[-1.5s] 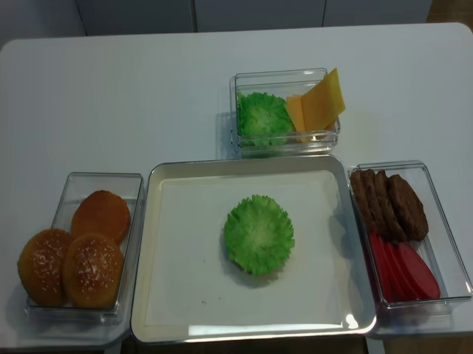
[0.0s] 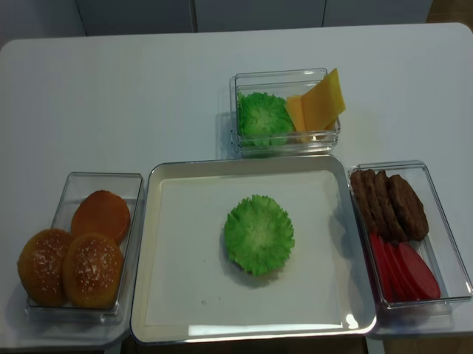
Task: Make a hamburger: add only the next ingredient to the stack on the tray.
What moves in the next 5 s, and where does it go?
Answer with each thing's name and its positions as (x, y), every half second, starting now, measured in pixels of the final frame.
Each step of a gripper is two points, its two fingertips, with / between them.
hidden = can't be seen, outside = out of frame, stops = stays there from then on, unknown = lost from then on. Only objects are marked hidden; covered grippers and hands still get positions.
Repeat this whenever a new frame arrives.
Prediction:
red tomato slice: (382, 265) (382, 265) (382, 265) (382, 265) (382, 265) (382, 265) (382, 265) (384, 263) (389, 210) (350, 177) (289, 202)
black robot gripper: outside outside outside (431, 258)/(442, 257) (417, 260)/(429, 259) (395, 262)/(409, 262) (375, 264)/(390, 264) (380, 261)/(389, 261) (388, 195)/(397, 194) (349, 164)/(357, 162) (286, 202)/(293, 195)

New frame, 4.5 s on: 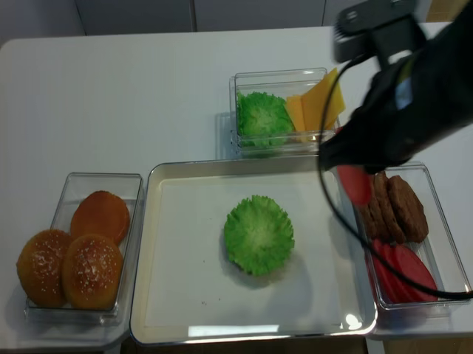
red tomato slice: (353, 176) (289, 202) (274, 208) (270, 215) (266, 220) (259, 231) stops
black robot gripper: (353, 162)/(361, 161) (286, 201)/(294, 195) (272, 211)/(279, 204) (269, 220)/(276, 212) (267, 231)/(276, 219) (260, 248)/(280, 222) (336, 185)/(365, 170) outside outside outside outside

